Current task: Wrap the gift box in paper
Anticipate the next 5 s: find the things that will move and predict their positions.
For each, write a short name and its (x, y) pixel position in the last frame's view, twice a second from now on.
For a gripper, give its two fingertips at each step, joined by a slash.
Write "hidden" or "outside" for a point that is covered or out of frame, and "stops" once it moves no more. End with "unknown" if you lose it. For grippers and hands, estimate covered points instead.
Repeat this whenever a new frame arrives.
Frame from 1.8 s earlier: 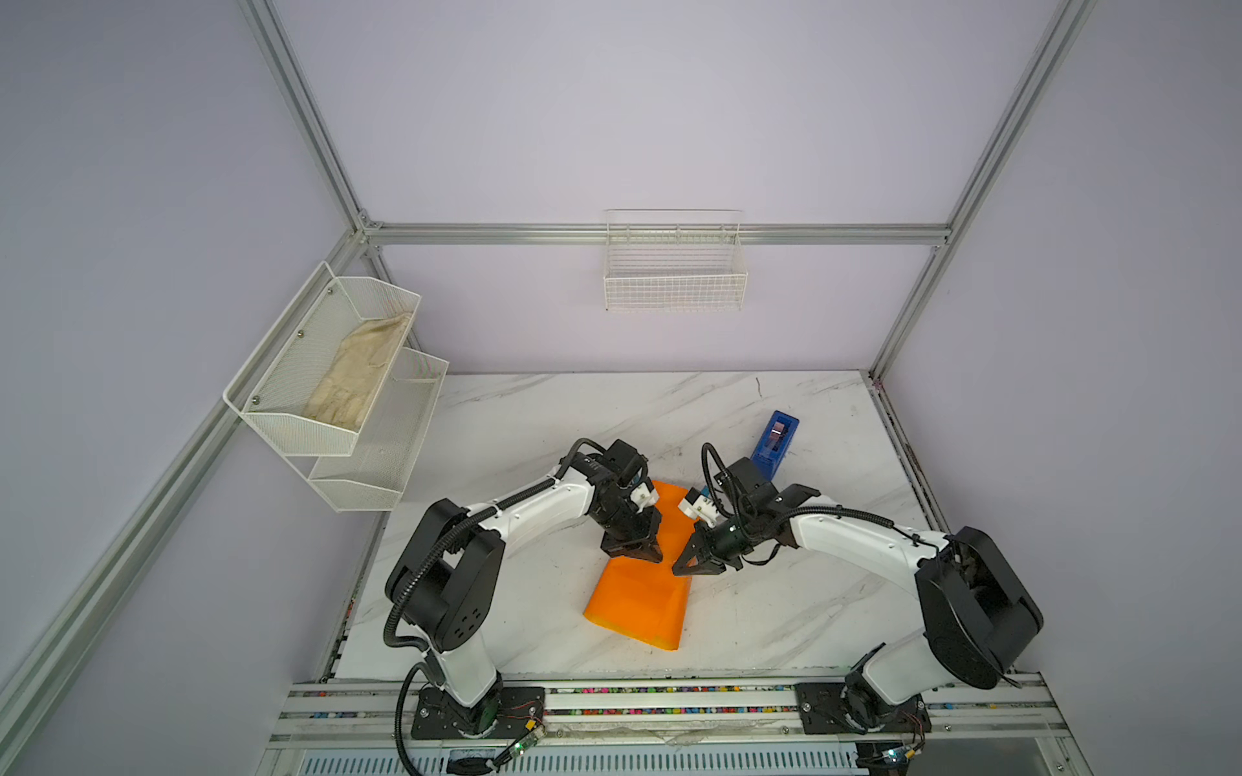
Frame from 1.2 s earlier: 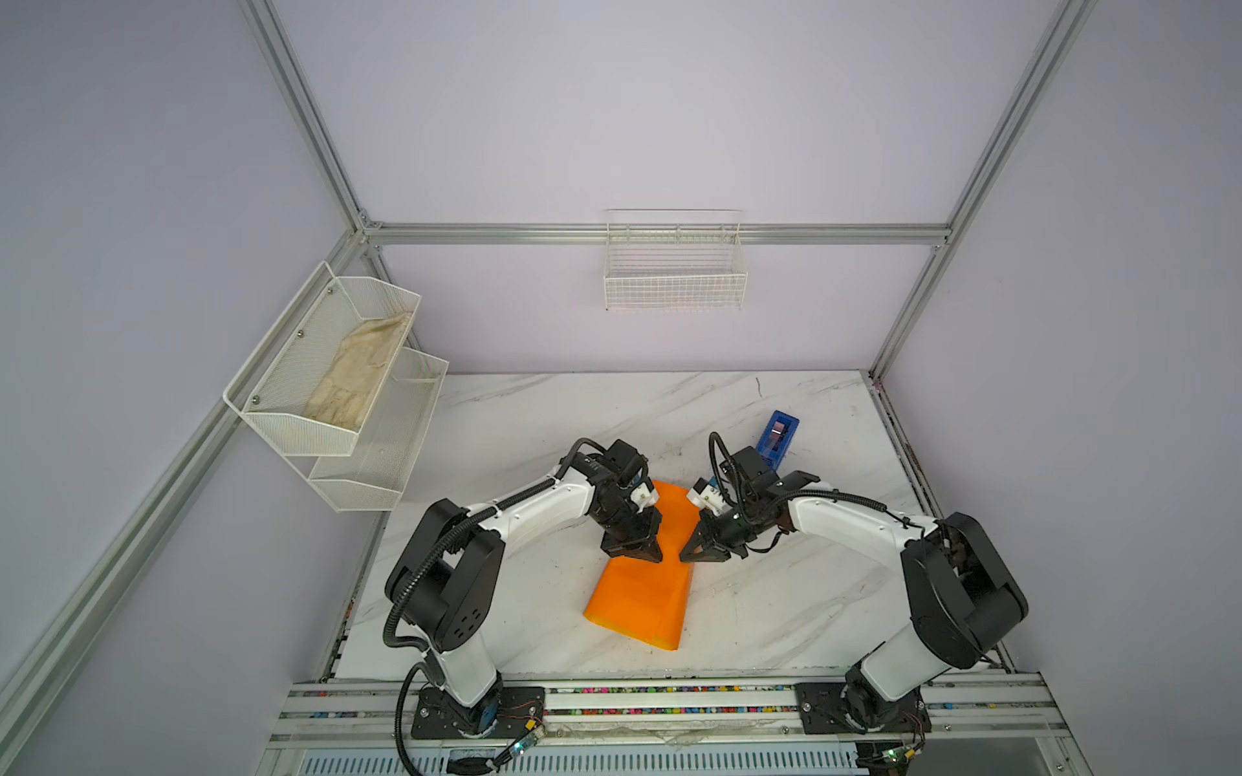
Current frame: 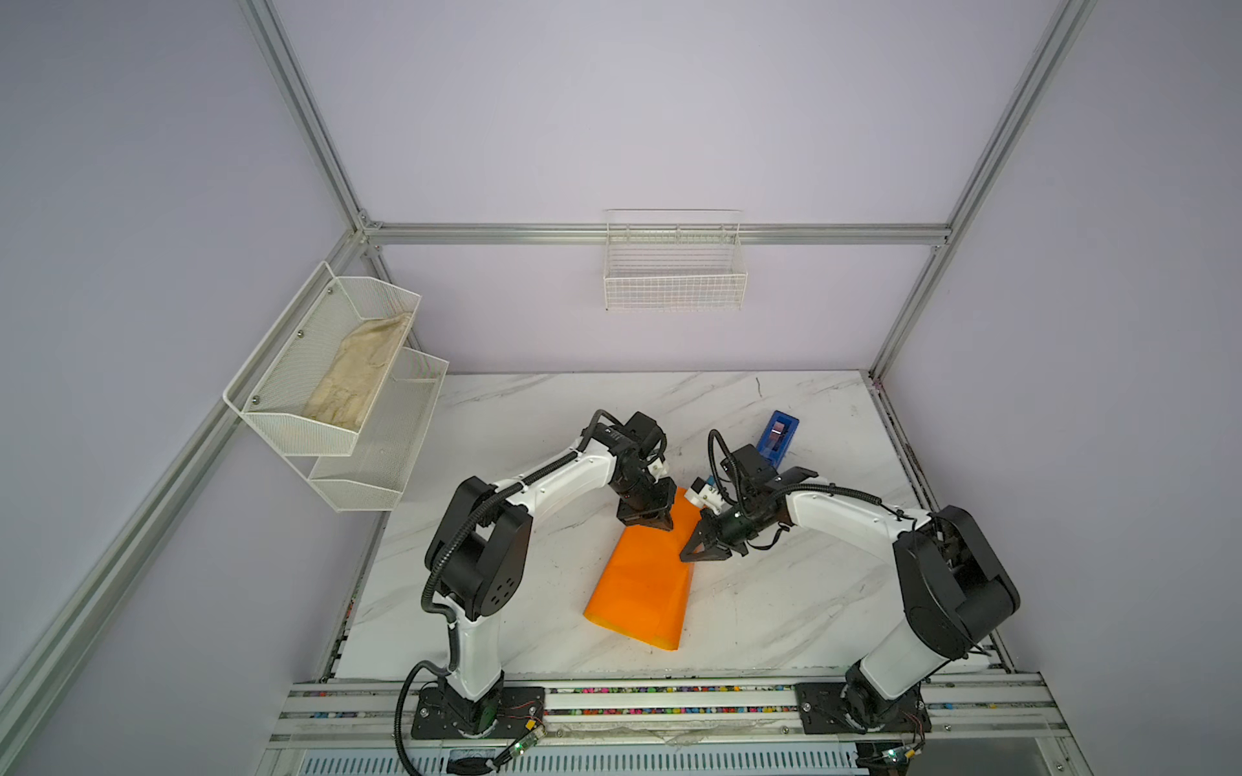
gift box in orange wrapping paper: (650, 561) (650, 561) (650, 561) (650, 561) (650, 561) (650, 561) (650, 561) (650, 561) (650, 561) (646, 559) (617, 539)
robot's left gripper: (673, 527)/(673, 527) (673, 530)/(674, 530) (673, 531)/(674, 530) (673, 531)/(674, 530) (673, 531)/(674, 531) (673, 531)/(674, 531) (673, 531)/(674, 531) (673, 531)/(674, 531) (656, 529)/(667, 527) (586, 505)/(601, 499) (564, 505)/(581, 499)
robot's right gripper: (682, 559)/(683, 559) (682, 557)/(685, 558) (703, 558)/(714, 561) (680, 533)/(680, 533) (681, 548)/(681, 549) (697, 560)/(697, 560) (694, 579)/(695, 579) (690, 572)/(691, 573) (701, 540)/(702, 540) (692, 584)/(692, 584) (610, 579)/(610, 579)

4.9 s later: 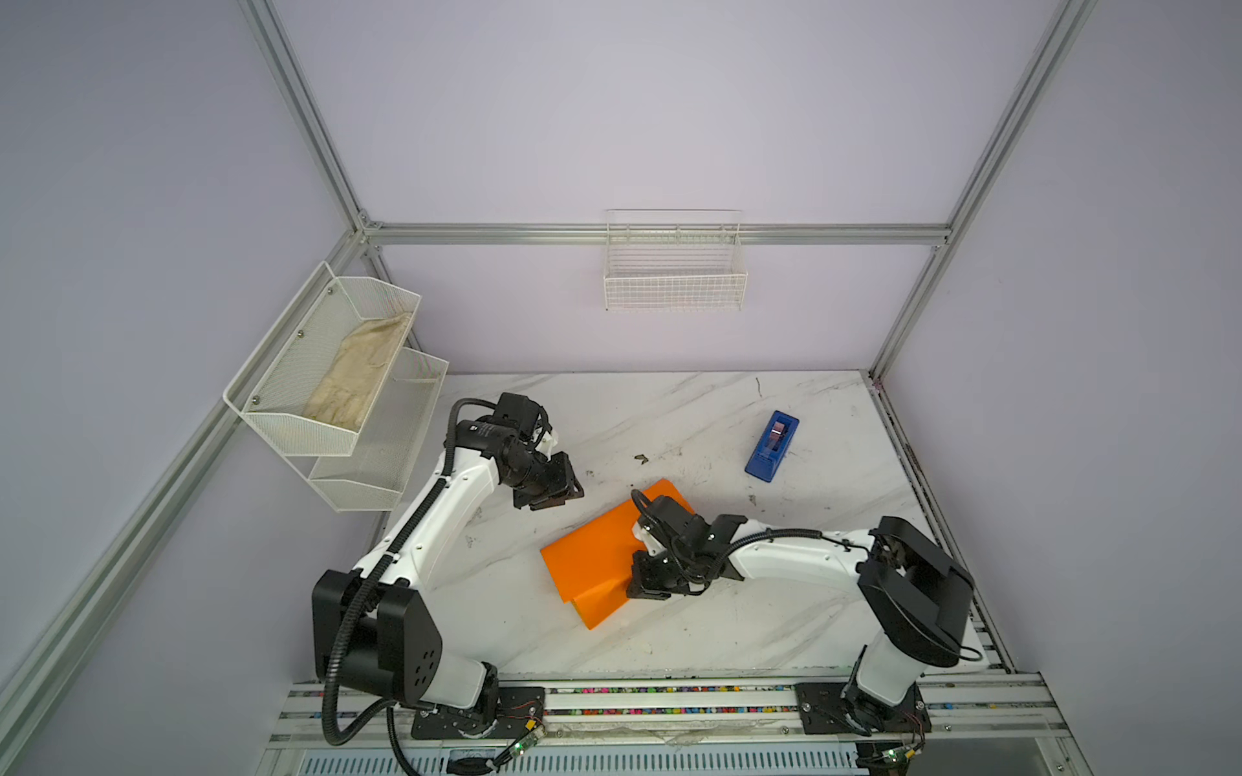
gift box in orange wrapping paper: (621, 549) (609, 518) (608, 522) (614, 537) (626, 542) (639, 532) (639, 532) (635, 524) (635, 522) (635, 519) (635, 512)
robot's left gripper: (567, 500)/(584, 493) (557, 538)/(573, 529) (599, 582)/(608, 575) (589, 585)/(594, 581) (586, 565)/(591, 562) (604, 515)/(612, 511) (589, 515)/(610, 508) (584, 546)/(607, 538) (584, 567)/(608, 561) stops
robot's right gripper: (628, 593)/(629, 593) (570, 512)/(570, 512) (610, 470)/(623, 472) (631, 509)/(645, 511) (650, 549)/(665, 553) (668, 530)/(685, 536) (657, 534)/(680, 544) (656, 506)/(679, 516) (650, 559)/(679, 565) (657, 556)/(683, 563) (658, 550)/(678, 556)

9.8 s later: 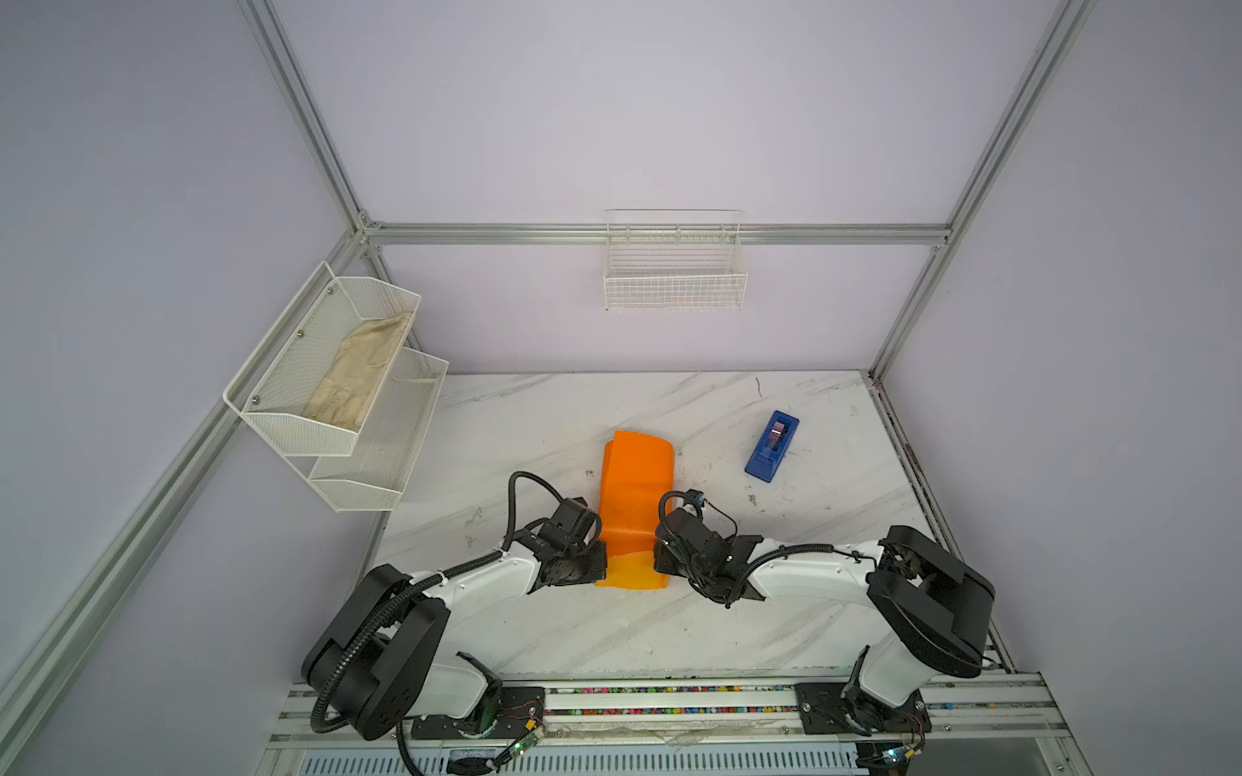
robot's left gripper: (598, 567)/(599, 567) (595, 570)/(599, 570) (586, 552)/(608, 551) (593, 554)/(608, 553) (606, 545)/(610, 545) (608, 544)/(609, 544) (608, 544)/(609, 544) (608, 544)/(609, 544) (607, 544)/(609, 544) (604, 536)/(613, 536) (584, 514)/(590, 513)
robot's right gripper: (656, 546)/(670, 549) (655, 546)/(670, 549) (657, 541)/(673, 545) (662, 540)/(670, 542) (664, 542)/(665, 542) (659, 529)/(672, 526) (646, 504)/(657, 486) (641, 519)/(648, 488) (644, 527)/(648, 493) stops

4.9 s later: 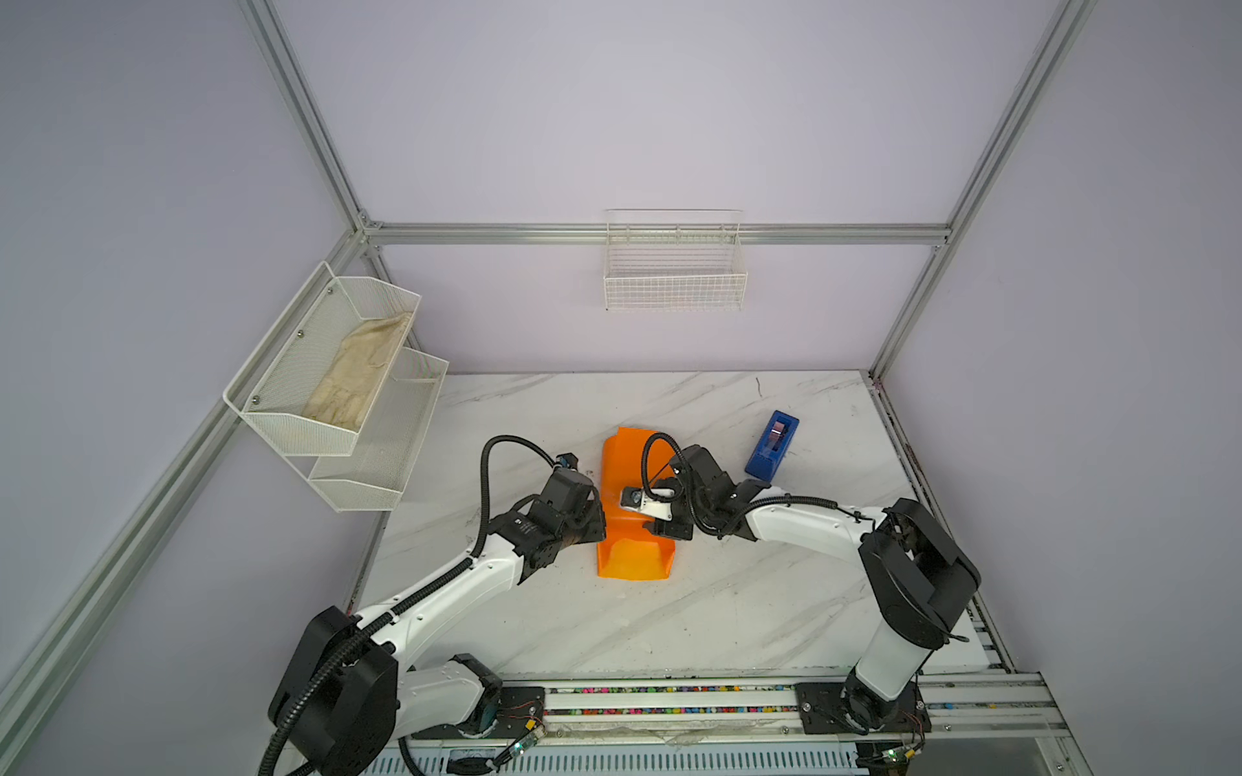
robot's left gripper: (589, 516)/(598, 514) (597, 535)/(598, 535) (612, 543)/(613, 542) (619, 546)/(620, 545) (625, 539)/(625, 539) (630, 541)/(631, 540) (634, 552)/(634, 552) (637, 560)/(638, 560) (618, 556)/(618, 556) (618, 544)/(619, 543) (622, 542)/(623, 542)
robot's right gripper: (645, 526)/(648, 499) (645, 526)/(648, 499) (645, 526)/(648, 499) (646, 526)/(648, 499) (645, 526)/(648, 499) (646, 526)/(648, 499) (646, 526)/(648, 499) (646, 527)/(648, 499) (646, 528)/(648, 500) (647, 520)/(652, 490) (694, 509)/(702, 506)

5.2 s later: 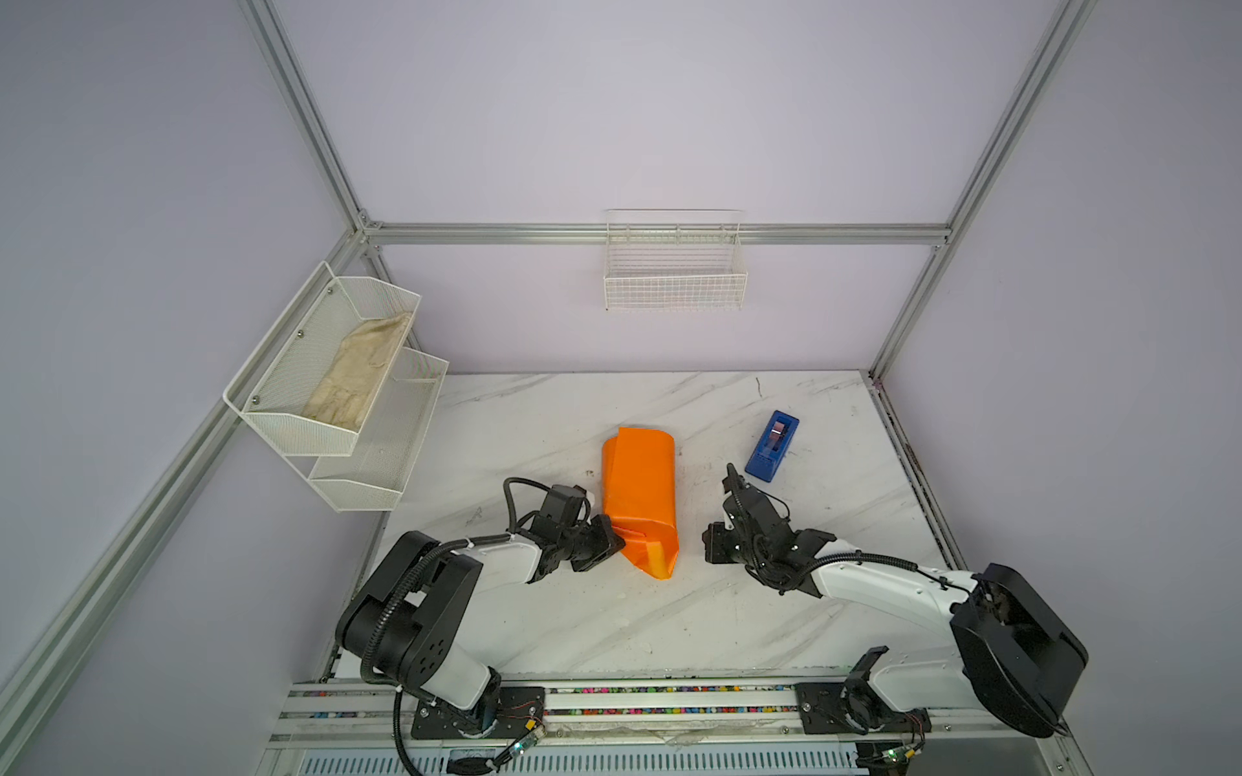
robot's left gripper: (623, 543)/(624, 543) (628, 550)/(629, 549) (632, 550)/(632, 549) (631, 521)/(632, 521) (653, 491)/(653, 490) stops
robot's right gripper: (703, 536)/(706, 536) (674, 542)/(675, 542) (657, 544)/(657, 545) (688, 535)/(689, 536) (686, 540)/(686, 540) (671, 536)/(671, 536) (660, 538)/(661, 538) (683, 535)/(684, 535) (657, 531)/(657, 531) (676, 533)/(676, 533) (658, 558)/(658, 558)

